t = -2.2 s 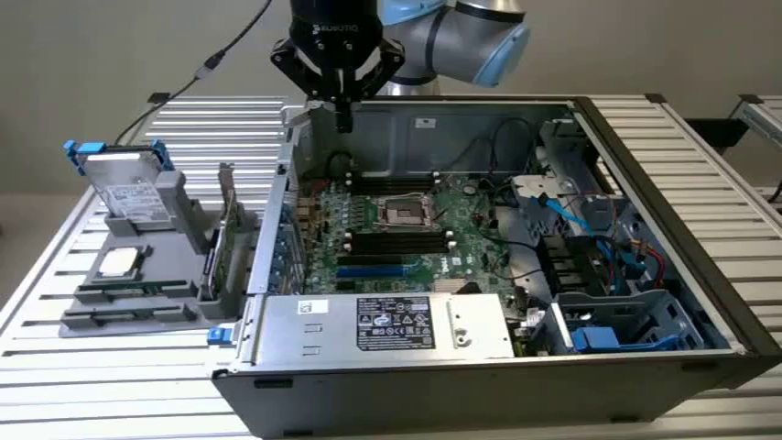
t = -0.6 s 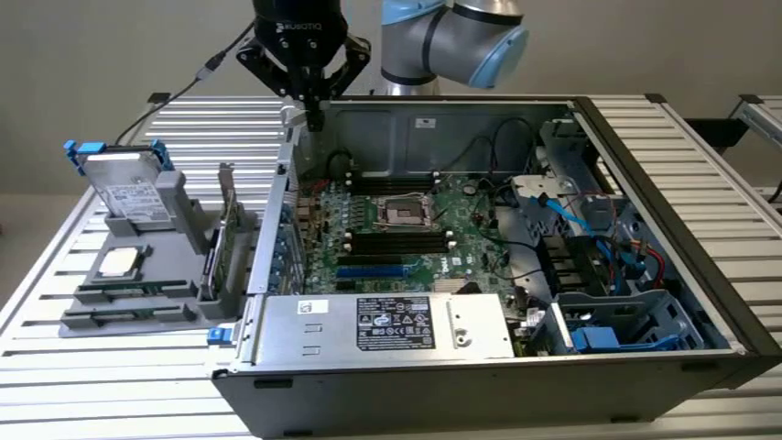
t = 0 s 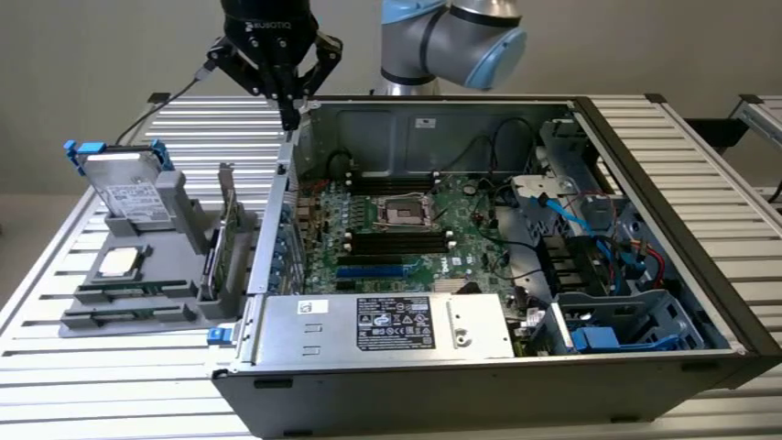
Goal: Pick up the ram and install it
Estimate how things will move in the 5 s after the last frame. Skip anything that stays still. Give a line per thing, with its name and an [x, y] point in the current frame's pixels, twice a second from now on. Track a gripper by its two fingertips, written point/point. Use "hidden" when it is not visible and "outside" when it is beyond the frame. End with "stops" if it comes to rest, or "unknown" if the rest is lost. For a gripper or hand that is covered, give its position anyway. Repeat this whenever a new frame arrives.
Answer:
gripper: [293, 124]/[293, 124] [272, 123]/[272, 123] [252, 123]/[252, 123] [232, 122]/[232, 122] [211, 123]/[211, 123] [191, 123]/[190, 123] [170, 123]/[169, 123] [163, 125]/[162, 125] [152, 129]/[152, 129] [141, 134]/[141, 134] [127, 142]/[127, 142]

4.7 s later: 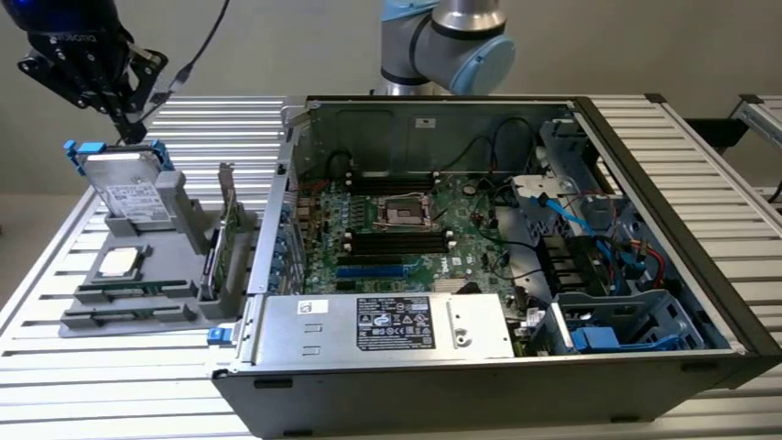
gripper: [136, 137]/[136, 137] [120, 146]/[120, 146] [105, 157]/[105, 157] [95, 168]/[95, 168] stops

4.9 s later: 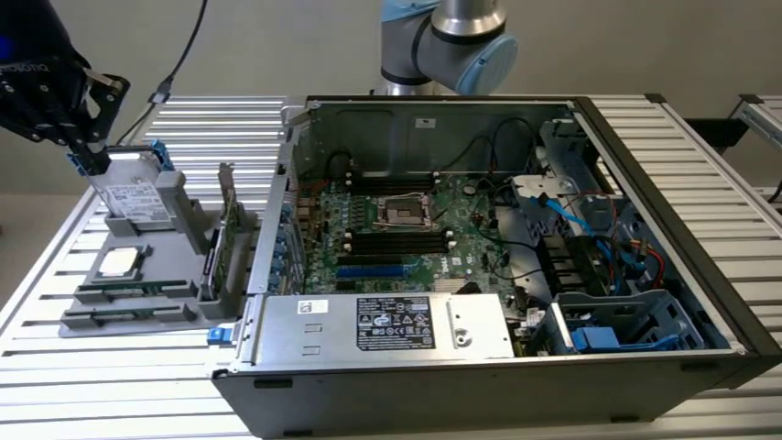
gripper: [100, 167]/[99, 167] [99, 168]/[99, 168] [99, 169]/[99, 169] [99, 170]/[98, 170] [99, 172]/[98, 172] [99, 174]/[99, 174] [100, 176]/[99, 176] [100, 178]/[100, 179] [101, 181]/[101, 181] [103, 184]/[103, 184] [105, 187]/[104, 187]

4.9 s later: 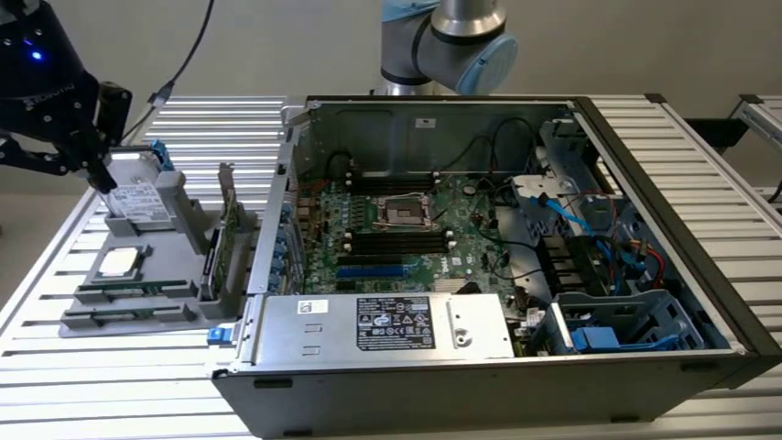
gripper: [104, 186]/[104, 186] [106, 188]/[106, 188] [107, 190]/[107, 190] [108, 190]/[108, 190] [109, 190]/[108, 190] [107, 190]/[107, 190] [103, 190]/[103, 190] [98, 193]/[98, 193] [93, 195]/[93, 195] [88, 201]/[88, 202] [84, 209]/[84, 209]

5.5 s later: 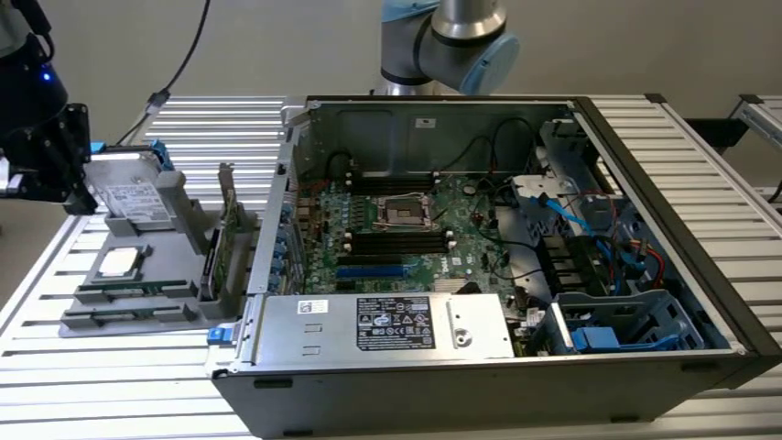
gripper: [83, 209]/[82, 210] [87, 203]/[77, 219] [88, 206]/[77, 226] [91, 214]/[80, 235] [94, 223]/[83, 243] [96, 232]/[86, 252] [99, 239]/[89, 260] [103, 245]/[93, 266] [107, 250]/[98, 271] [111, 255]/[102, 276] [115, 261]/[105, 281]

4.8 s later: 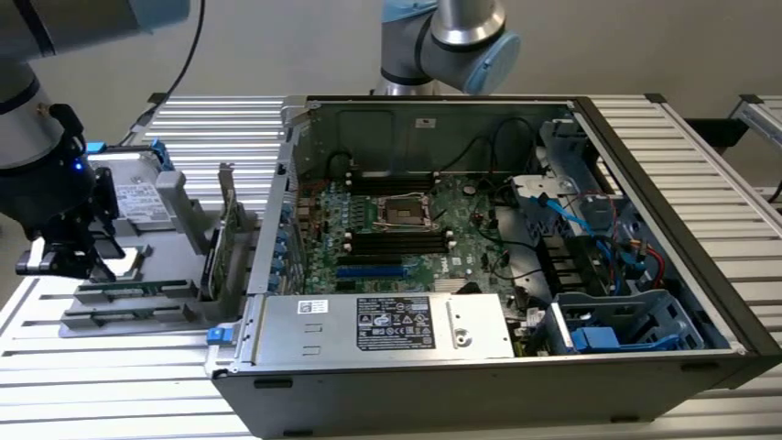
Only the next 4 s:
gripper: [113, 258]/[104, 279] [117, 264]/[108, 284] [120, 269]/[111, 289] [123, 274]/[114, 294] [124, 280]/[115, 301] [126, 286]/[118, 306] [129, 291]/[121, 311] [132, 296]/[124, 316] [135, 300]/[127, 320]

